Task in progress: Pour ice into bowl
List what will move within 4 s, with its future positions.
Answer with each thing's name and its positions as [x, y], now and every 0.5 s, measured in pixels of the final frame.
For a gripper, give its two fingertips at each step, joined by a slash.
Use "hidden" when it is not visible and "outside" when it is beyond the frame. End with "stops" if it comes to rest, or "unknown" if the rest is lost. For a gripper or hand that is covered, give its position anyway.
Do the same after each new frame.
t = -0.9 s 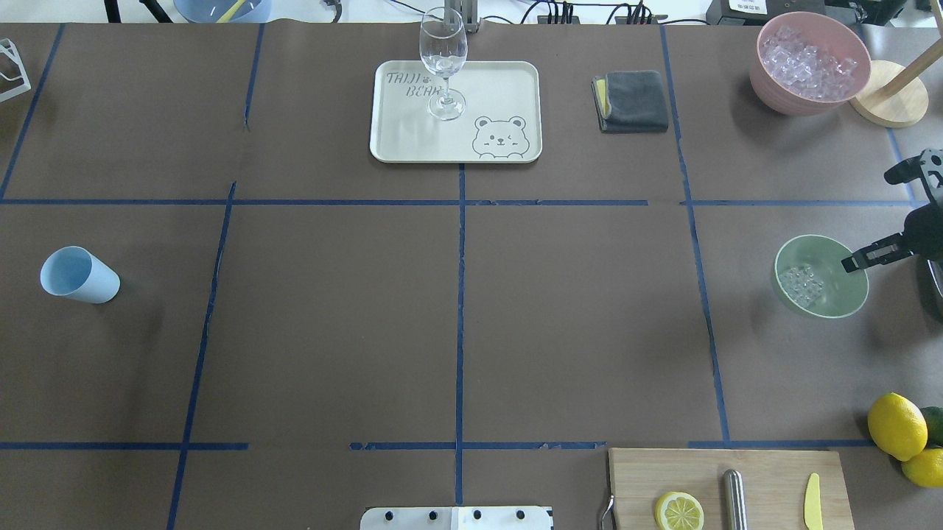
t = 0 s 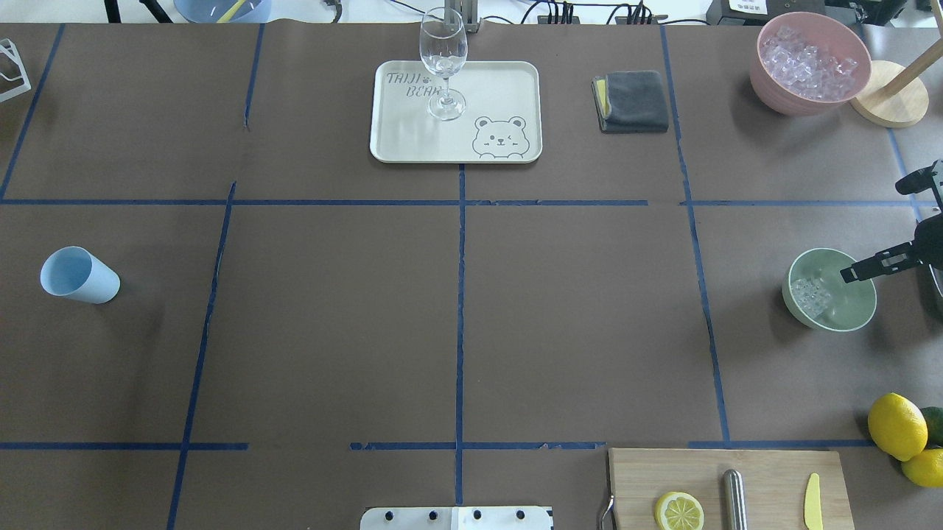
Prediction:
robot's right gripper: [847, 275]/[868, 267] [894, 252]/[940, 240] outside outside outside outside outside outside outside

